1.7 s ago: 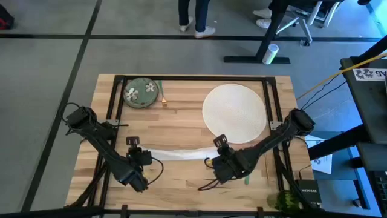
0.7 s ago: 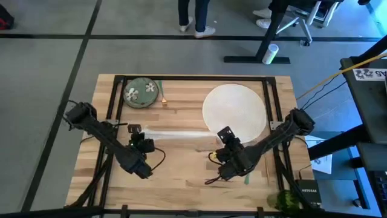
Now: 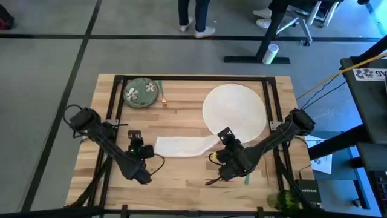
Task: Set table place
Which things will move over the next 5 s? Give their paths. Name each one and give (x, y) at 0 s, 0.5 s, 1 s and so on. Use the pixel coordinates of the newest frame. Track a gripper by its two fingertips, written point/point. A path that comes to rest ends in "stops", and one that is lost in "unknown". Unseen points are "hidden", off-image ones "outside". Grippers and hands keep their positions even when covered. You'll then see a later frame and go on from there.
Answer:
white cloth napkin: (185, 146) (186, 146) (186, 145) (185, 143) (184, 140) (183, 139) (182, 147) (182, 152) (186, 156) (190, 159) (191, 160)
left gripper: (139, 147)/(149, 148) (149, 152)/(155, 153) (156, 153)/(160, 155) (153, 145)/(156, 146) (151, 137)/(153, 138) (149, 133)/(150, 135) (149, 149)/(150, 151) (150, 160)/(152, 161) (151, 161)/(152, 163) (150, 160)/(151, 162) (148, 158)/(150, 160)
right gripper: (218, 138)/(220, 137) (218, 138)/(220, 137) (218, 138)/(220, 137) (218, 138)/(220, 137) (218, 138)/(220, 137) (218, 138)/(220, 137) (218, 138)/(220, 137) (218, 139)/(220, 138) (219, 148)/(220, 146) (222, 162)/(223, 160) (225, 168)/(226, 167)

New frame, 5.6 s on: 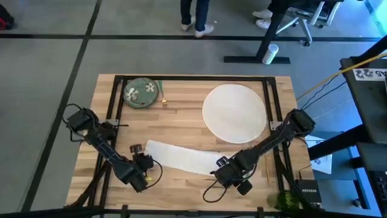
left gripper: (145, 156)/(146, 157) (147, 158)/(149, 159) (150, 153)/(155, 156) (153, 149)/(157, 153) (154, 146)/(159, 150) (156, 141)/(161, 145) (160, 134)/(164, 137) (163, 140)/(168, 144) (167, 152)/(171, 156) (161, 149)/(165, 153) (154, 147)/(158, 150)
right gripper: (223, 170)/(224, 169) (223, 170)/(224, 168) (224, 165)/(228, 163) (222, 164)/(226, 161) (219, 164)/(224, 161) (219, 165)/(223, 162) (215, 171)/(218, 168) (216, 167)/(220, 164) (218, 167)/(221, 164) (221, 163)/(225, 160) (225, 159)/(228, 156)

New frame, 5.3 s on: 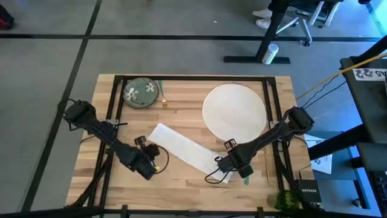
left gripper: (151, 145)/(154, 148) (150, 138)/(154, 140) (153, 133)/(157, 135) (159, 128)/(162, 131) (166, 124)/(168, 127) (174, 122)/(175, 125) (173, 125)/(175, 128) (172, 134)/(174, 136) (172, 142)/(173, 144) (172, 147)/(173, 149) (172, 146)/(173, 148)
right gripper: (227, 157)/(230, 154) (226, 157)/(230, 154) (224, 160)/(228, 156) (220, 164)/(223, 161) (214, 169)/(217, 166) (214, 169)/(217, 166) (213, 173)/(216, 171) (213, 179)/(217, 177) (212, 186)/(217, 183) (211, 189)/(217, 187) (211, 189)/(217, 186)

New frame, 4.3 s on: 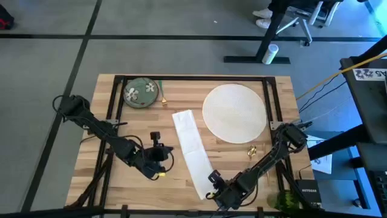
white cloth napkin: (195, 154) (195, 154) (195, 154) (194, 153) (194, 152) (195, 152) (193, 144) (191, 137) stops
left gripper: (172, 147)/(173, 149) (172, 147)/(173, 148) (172, 146)/(173, 148) (172, 148)/(172, 150) (171, 152)/(171, 154) (172, 154)/(172, 156) stops
right gripper: (211, 190)/(218, 187) (211, 189)/(217, 187) (211, 188)/(216, 186) (211, 186)/(214, 185) (210, 183)/(212, 182) (207, 174)/(209, 173) (200, 156)/(201, 156) (190, 141)/(192, 140) (184, 127)/(186, 126) (182, 119)/(184, 119) (182, 118)/(186, 116)

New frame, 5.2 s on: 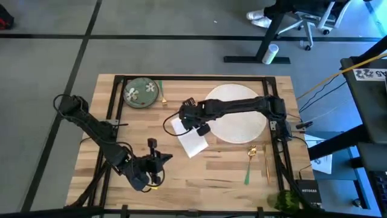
left gripper: (172, 155)/(172, 157) (168, 145)/(169, 147) (166, 134)/(168, 136) (170, 128)/(172, 130) (173, 127)/(174, 130) (175, 125)/(176, 127) (177, 121)/(178, 123) stops
right gripper: (183, 117)/(188, 115) (193, 127)/(198, 124) (205, 138)/(210, 135) (208, 143)/(212, 140) (205, 141)/(208, 139) (203, 144)/(205, 142) (202, 147)/(205, 144) (200, 146)/(202, 143) stops

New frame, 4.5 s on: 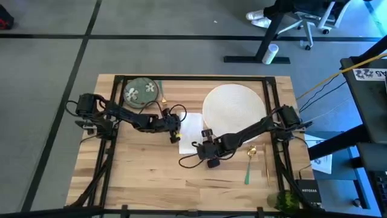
left gripper: (178, 119)/(180, 121) (178, 119)/(180, 121) (178, 119)/(180, 122) (180, 119)/(181, 121) (182, 119)/(182, 121) (183, 119)/(184, 122) (184, 121)/(185, 123) (185, 123)/(186, 125) (185, 123)/(186, 125) (186, 122)/(186, 124) (189, 122)/(190, 124)
right gripper: (198, 147)/(200, 144) (199, 147)/(201, 145) (200, 148)/(201, 147) (197, 155)/(198, 153) (192, 159)/(193, 158) (190, 160)/(190, 158) (189, 157)/(190, 155) (188, 153)/(189, 151) stops

